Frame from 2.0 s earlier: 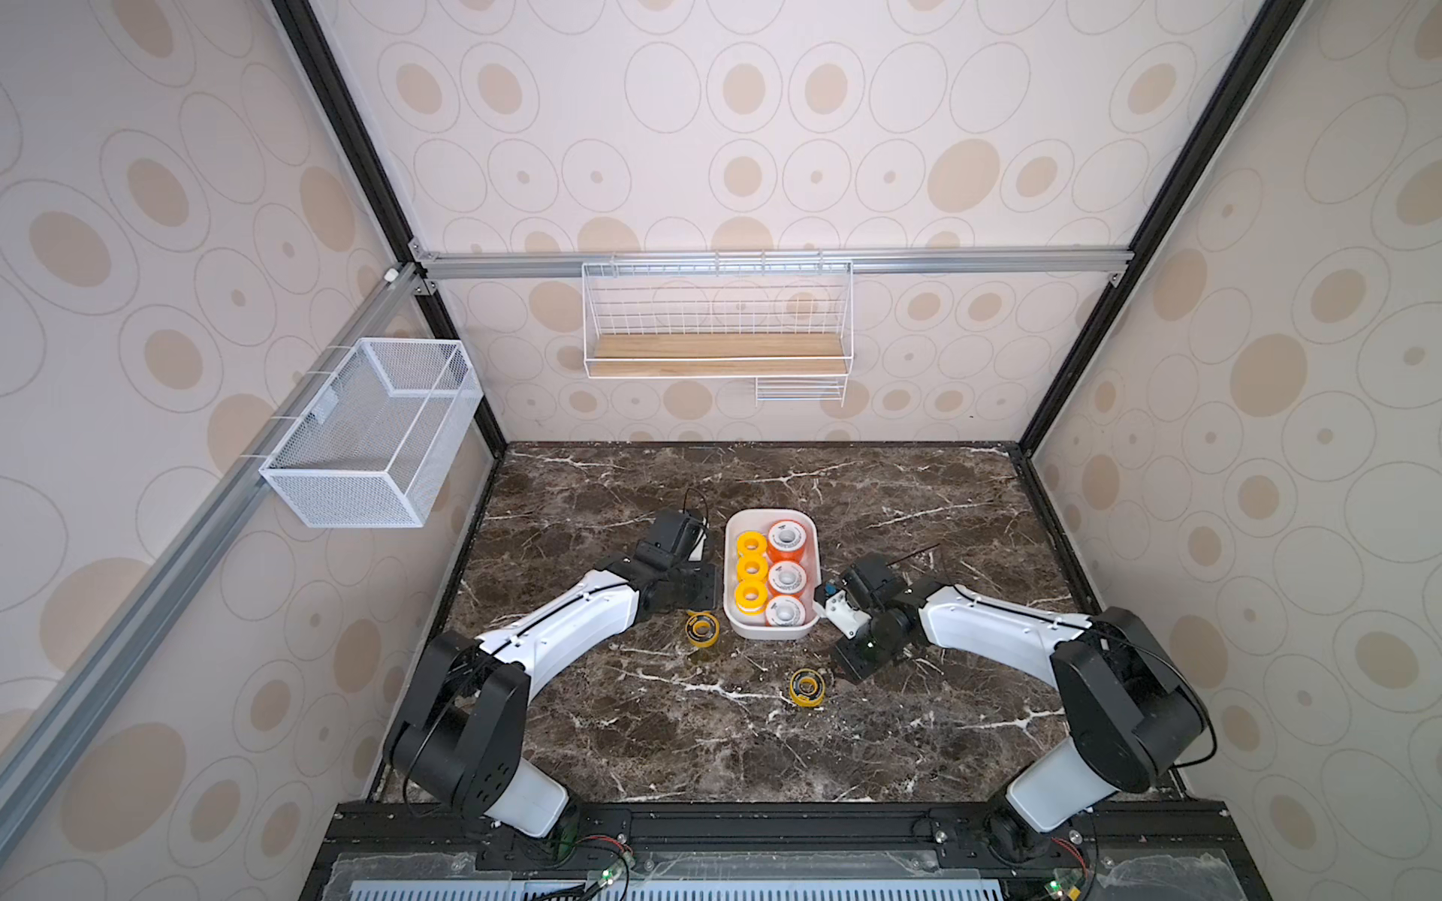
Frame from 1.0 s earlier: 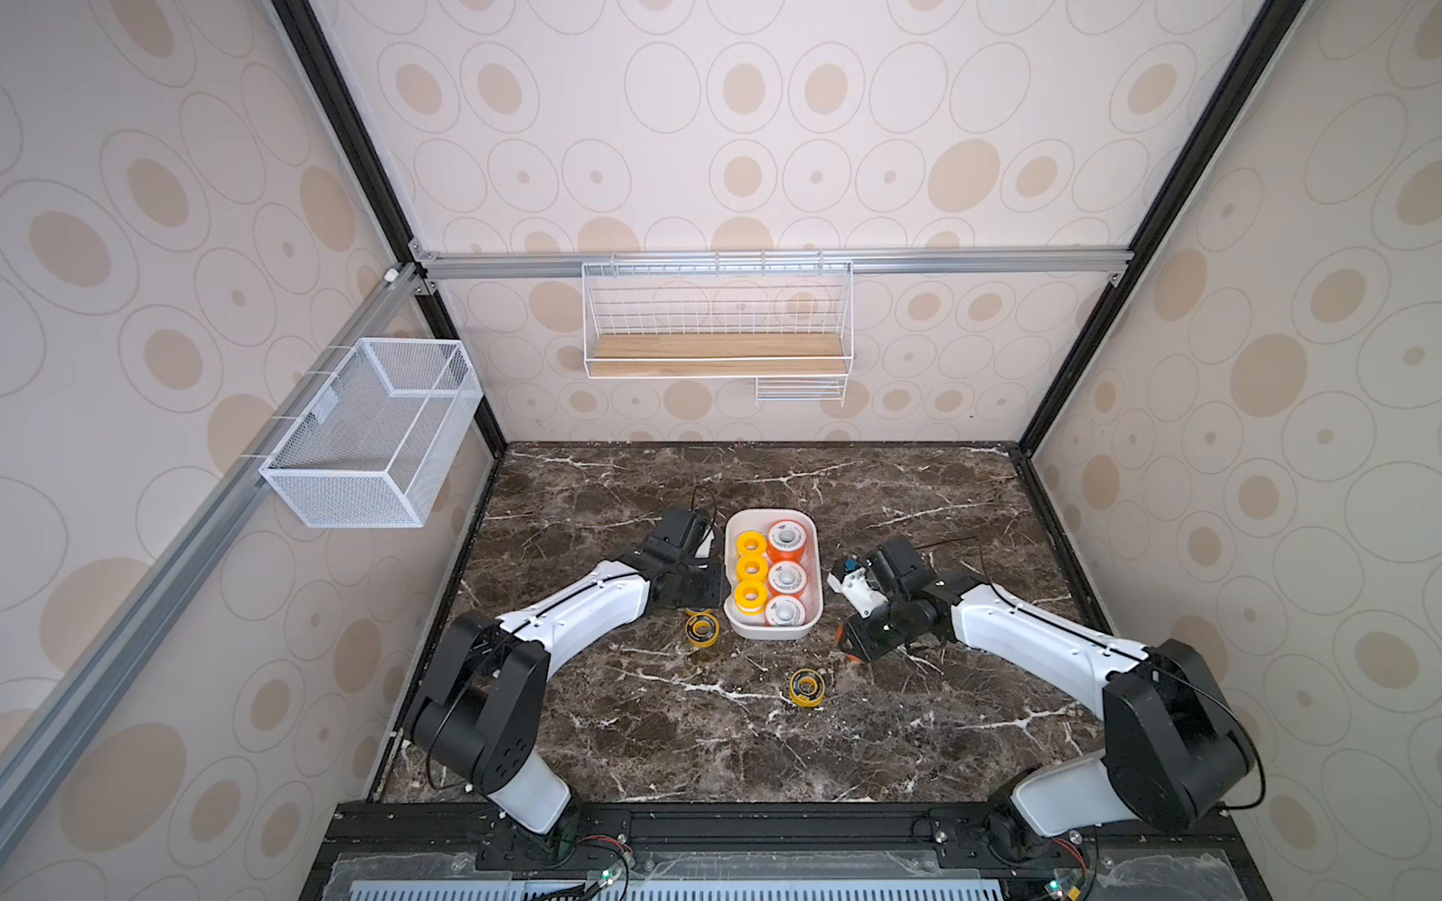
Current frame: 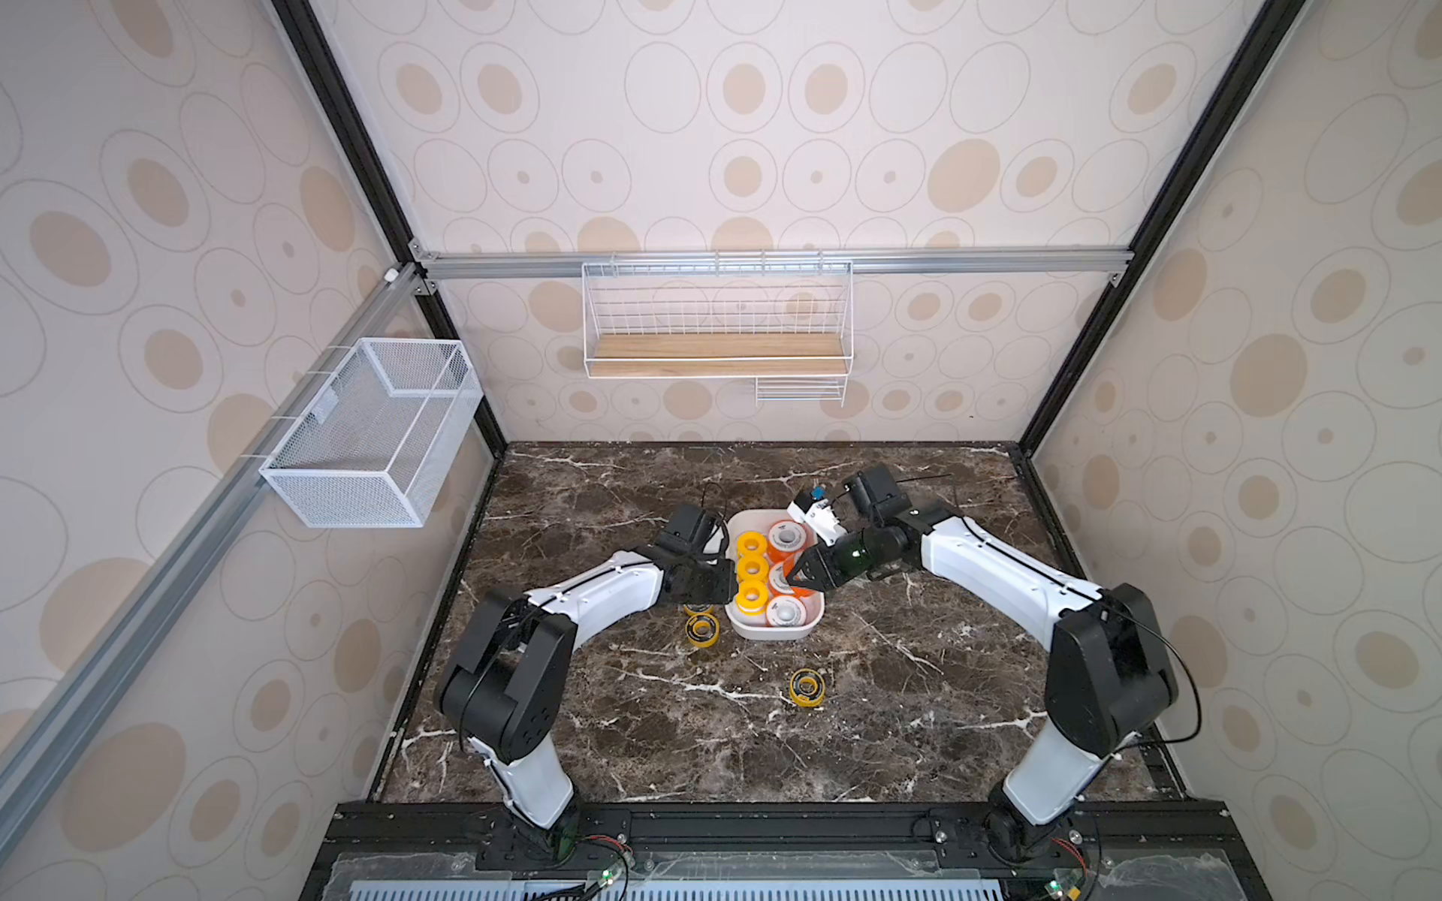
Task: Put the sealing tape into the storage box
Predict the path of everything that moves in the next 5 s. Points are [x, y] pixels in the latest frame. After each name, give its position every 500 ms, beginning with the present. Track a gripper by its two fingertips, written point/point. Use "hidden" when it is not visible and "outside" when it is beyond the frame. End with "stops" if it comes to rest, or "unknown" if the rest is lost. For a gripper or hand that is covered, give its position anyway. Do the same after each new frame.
robot's left gripper: [727, 590]/[738, 589] [731, 591]/[740, 590] [729, 591]/[739, 590] [729, 591]/[738, 590] [729, 591]/[738, 590] [727, 591]/[739, 590] [713, 583]/[732, 582] [687, 578]/[708, 577] [641, 579]/[667, 576] [620, 583]/[652, 576] [632, 563]/[659, 559]
robot's right gripper: [789, 581]/[798, 578] [788, 580]/[798, 577] [785, 579]/[796, 575] [783, 579]/[794, 575] [782, 582]/[794, 578] [779, 581]/[797, 575] [771, 580]/[793, 572] [779, 561]/[801, 555] [834, 574]/[857, 570] [860, 616]/[883, 612] [861, 619]/[884, 615]

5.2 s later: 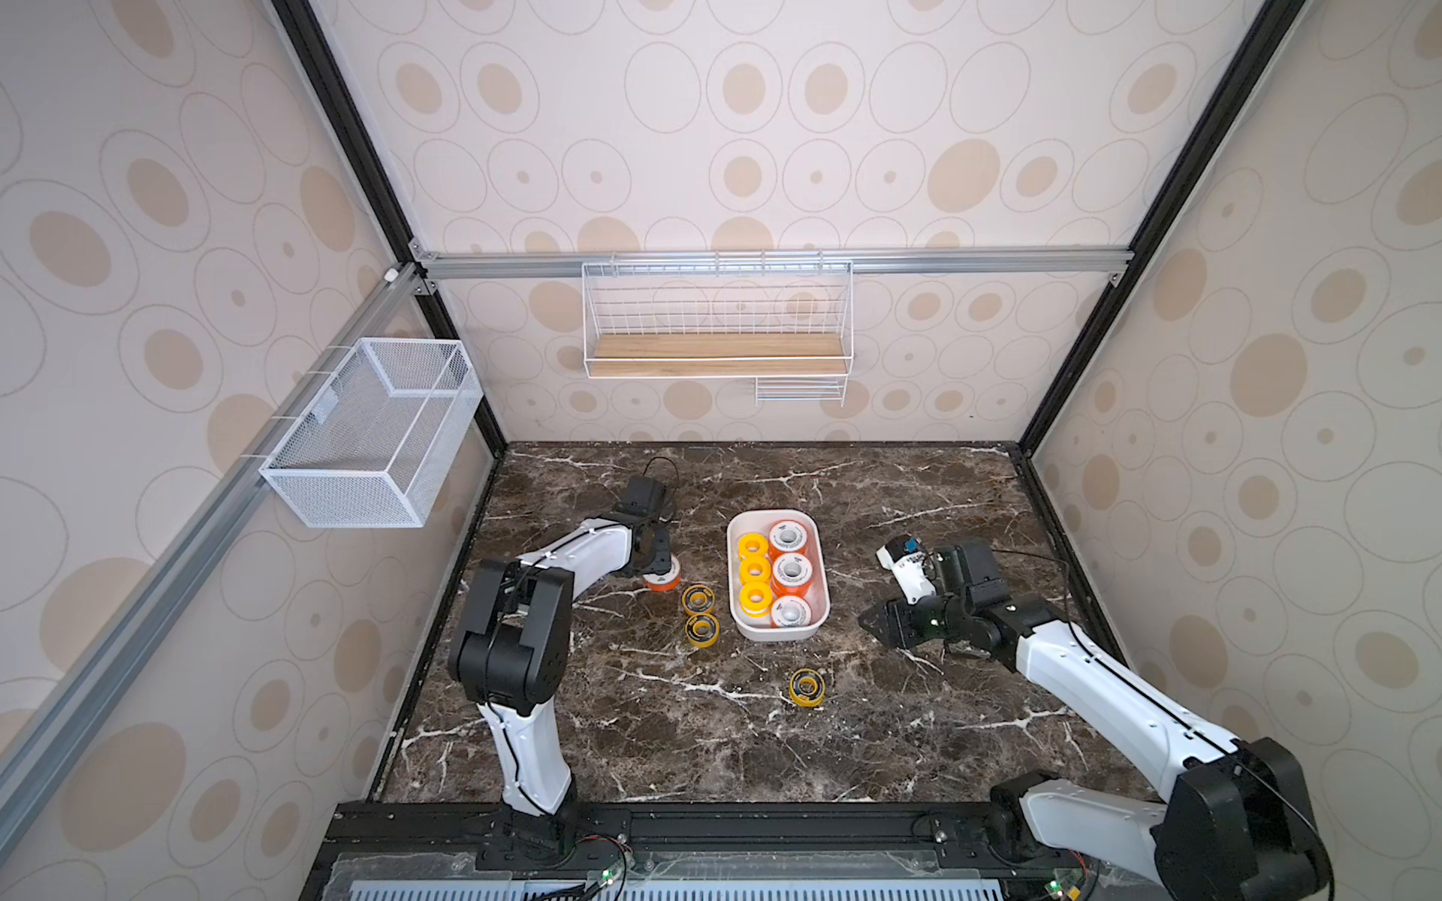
orange and white tape roll: [662, 572] [661, 570] [659, 571] [657, 573] [663, 577] [701, 579] [734, 585] [762, 594] [775, 601] [782, 605] [787, 608]
robot's left gripper: [634, 563]/[659, 559] [640, 560]/[657, 557] [634, 572]/[658, 569] [642, 570]/[655, 568] [639, 575]/[651, 573] [684, 582]/[697, 580] [722, 581]/[735, 580] [749, 591]/[762, 591] [759, 603]/[772, 604] [767, 604]/[780, 605] [772, 604]/[790, 606]
robot's right gripper: [861, 620]/[884, 615] [859, 623]/[883, 619] [857, 625]/[880, 621] [850, 627]/[873, 624] [825, 602]/[844, 602] [819, 601]/[830, 603] stops

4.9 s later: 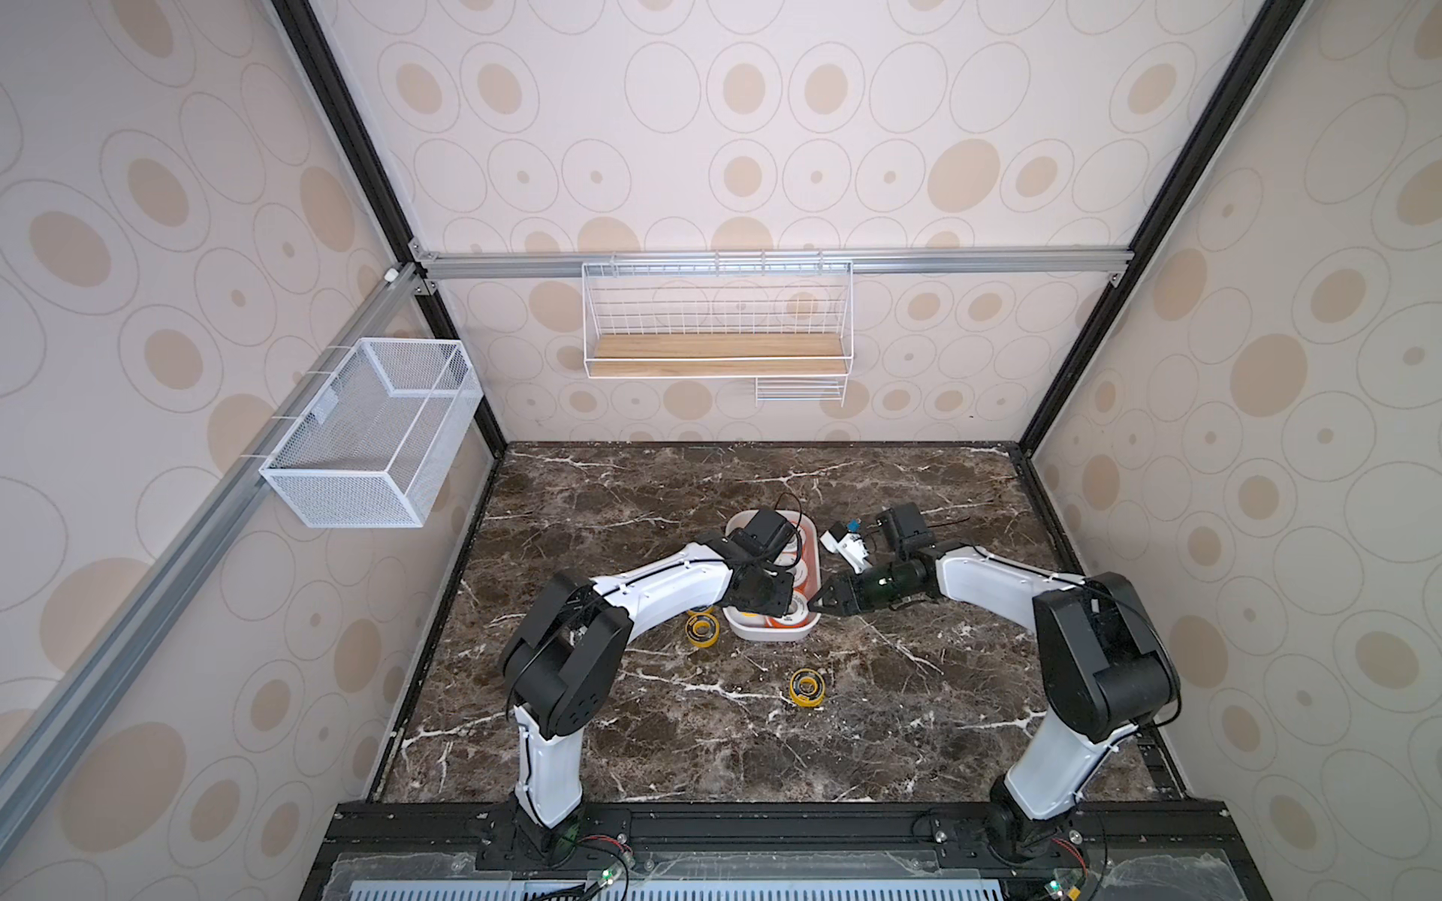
yellow and black tape roll: [804, 689] [804, 689] [804, 689] [804, 689] [804, 689] hidden hidden hidden [786, 673] [775, 643] [762, 590]
robot's left gripper: [771, 604]/[787, 605] [772, 603]/[793, 605] [740, 569]/[769, 573] [658, 586]/[689, 585] [636, 599]/[667, 595] [637, 599]/[667, 595] [637, 599]/[667, 595] [637, 599]/[667, 595] [638, 600]/[668, 596] [656, 597]/[684, 593] [695, 599]/[715, 594]
robot's right gripper: [809, 607]/[820, 608] [812, 604]/[824, 605] [829, 599]/[844, 598] [836, 638]/[855, 631] [821, 683]/[850, 663] [806, 710]/[842, 675] [794, 710]/[826, 679] [795, 704]/[821, 679] [793, 701]/[816, 680] [764, 674]/[785, 653] [754, 593]/[775, 578]

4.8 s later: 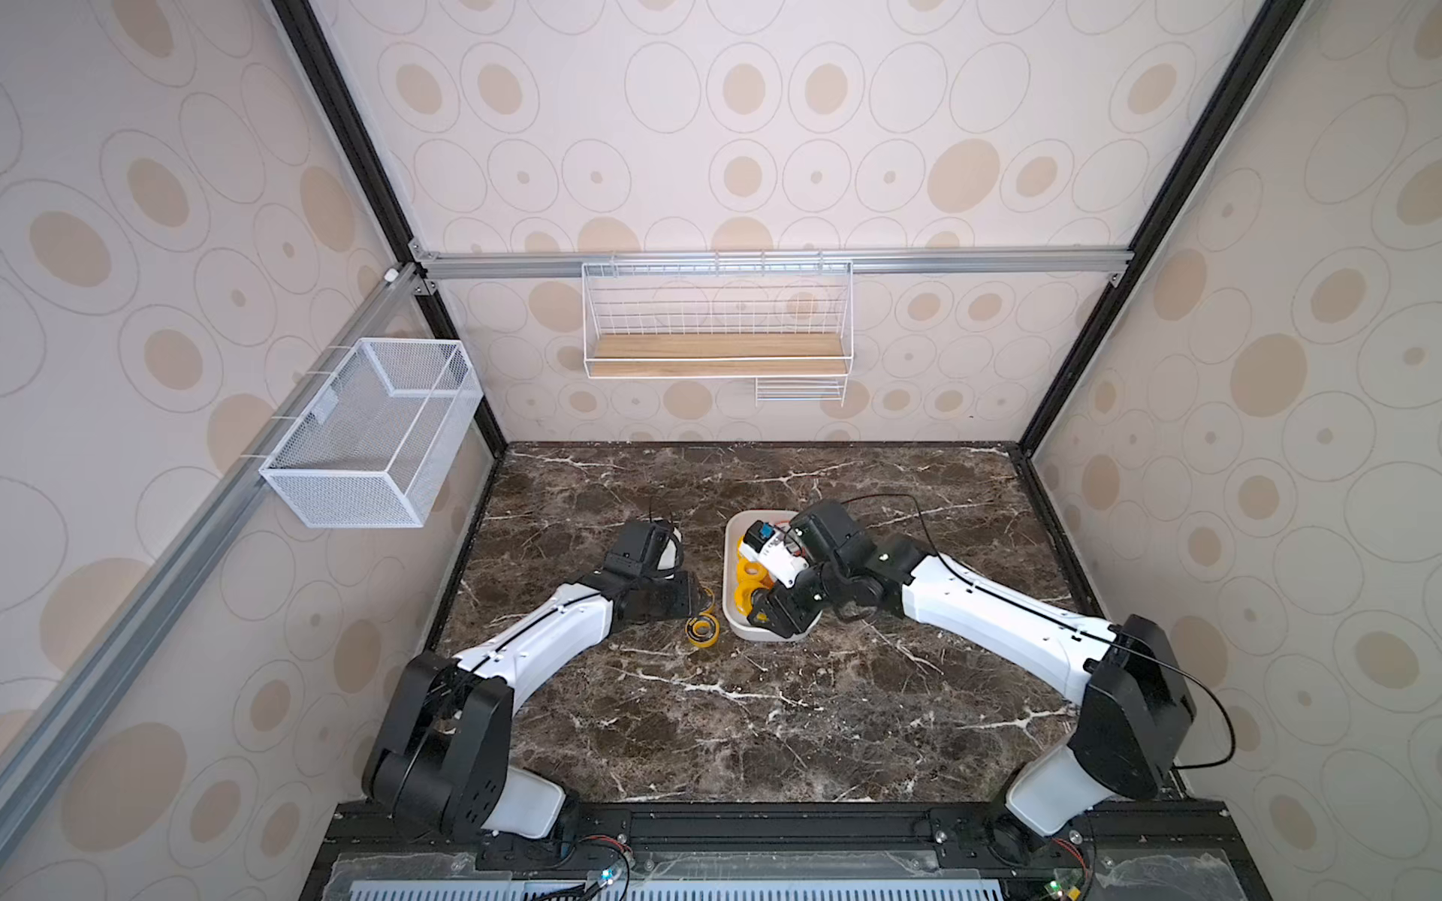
white storage box: [773, 574] [773, 574] [773, 574] [773, 574] [774, 580] [773, 588] [768, 597] stops
orange and white tape roll: hidden [789, 608] [789, 608] [789, 608] [787, 613] [786, 623] [784, 634] stops
yellow and black tape roll: [762, 606] [763, 559] [757, 543] [751, 537] [752, 539] [756, 545] [760, 555] [750, 557] stops
robot's left gripper: [684, 602]/[706, 597] [712, 593]/[725, 590] [724, 590]/[732, 588] [726, 592]/[734, 589] [729, 593]/[732, 592] [728, 596]/[731, 595] [723, 616]/[726, 615] stops
robot's right gripper: [751, 618]/[772, 600] [753, 561]/[775, 550] [746, 551]/[768, 541] [739, 539]/[761, 528] [739, 538]/[761, 527] [751, 558]/[773, 546] [749, 562]/[770, 549] [739, 565]/[759, 551] stops

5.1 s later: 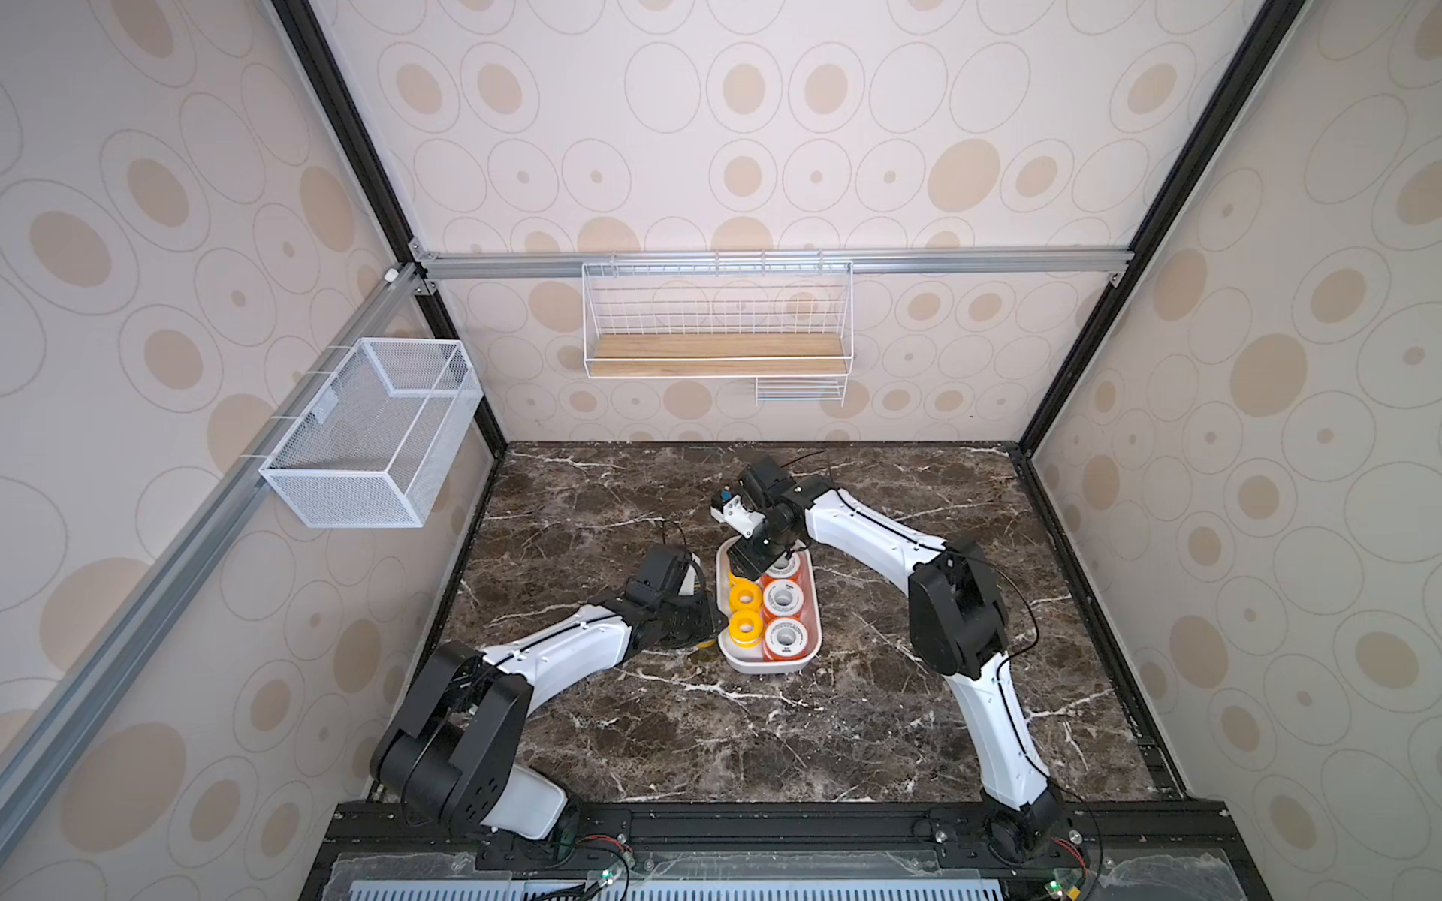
robot's left gripper: [723, 626]/[730, 623] [721, 627]/[731, 623] [687, 604]/[710, 600] [662, 593]/[686, 589] [669, 594]/[693, 590] [672, 596]/[697, 593] [676, 596]/[710, 594] [681, 602]/[718, 600] [689, 598]/[721, 599] [685, 591]/[713, 593] [704, 574]/[733, 577]
robot's right gripper: [733, 573]/[754, 557] [730, 571]/[754, 553] [757, 546]/[784, 531] [800, 569]/[825, 562] [804, 580]/[822, 578] [806, 583]/[816, 582] [811, 583]/[818, 582] [823, 586]/[831, 586] [824, 590]/[833, 589] [828, 592]/[846, 592] [838, 589]/[854, 591]

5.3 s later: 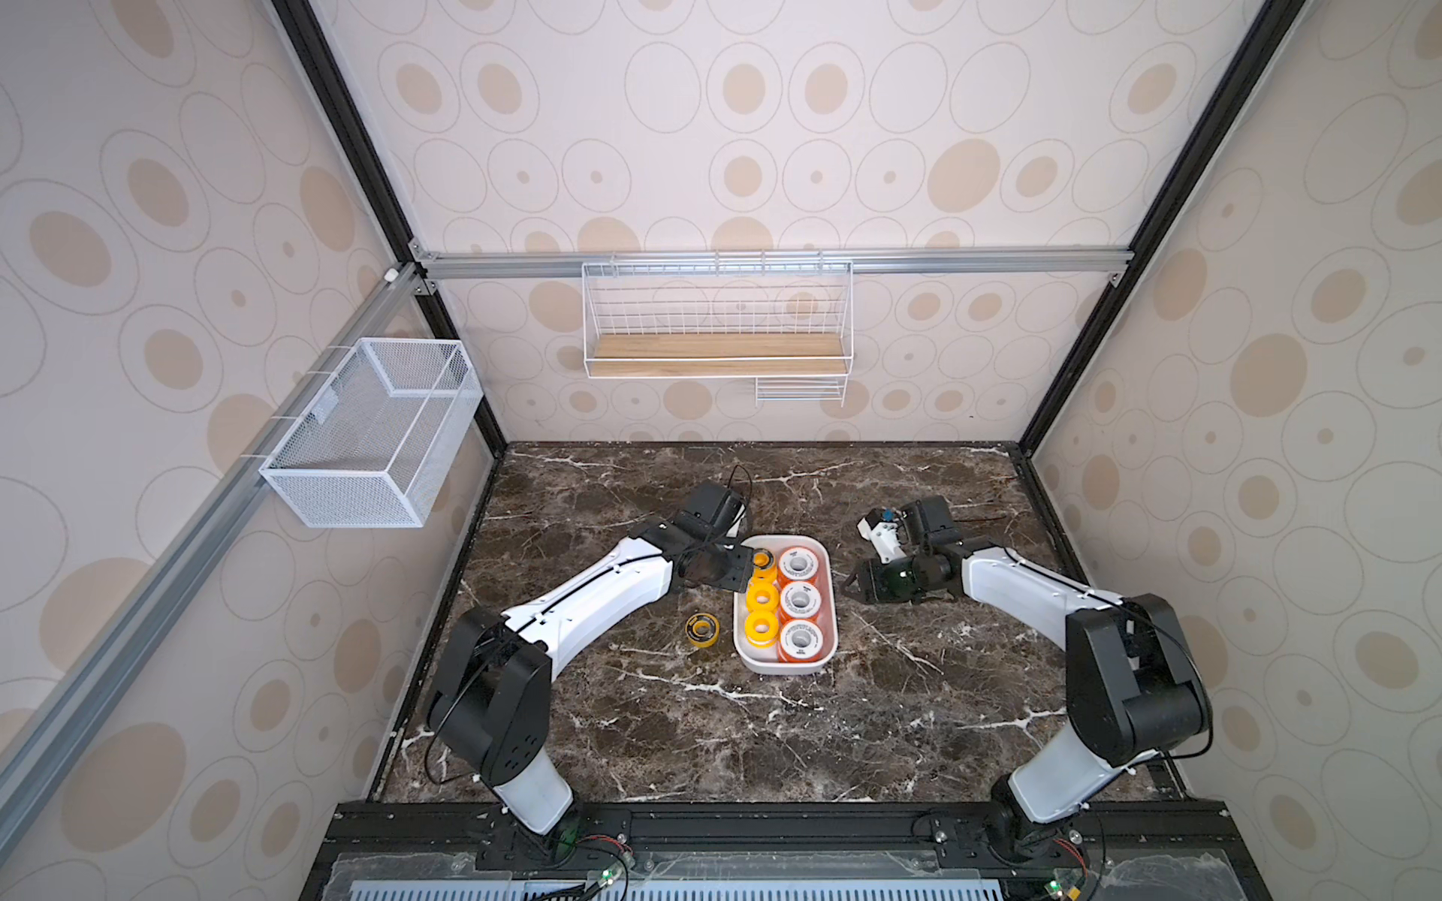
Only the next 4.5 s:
yellow and black tape roll: [730, 577] [755, 588] stops
robot's left gripper: [723, 567]/[752, 572] [741, 578]/[770, 584] [744, 581]/[772, 589] [750, 586]/[777, 595] [751, 586]/[779, 596] [751, 582]/[781, 593] [748, 578]/[780, 589] [705, 578]/[740, 585] [665, 614]/[704, 619] [670, 630]/[713, 636]

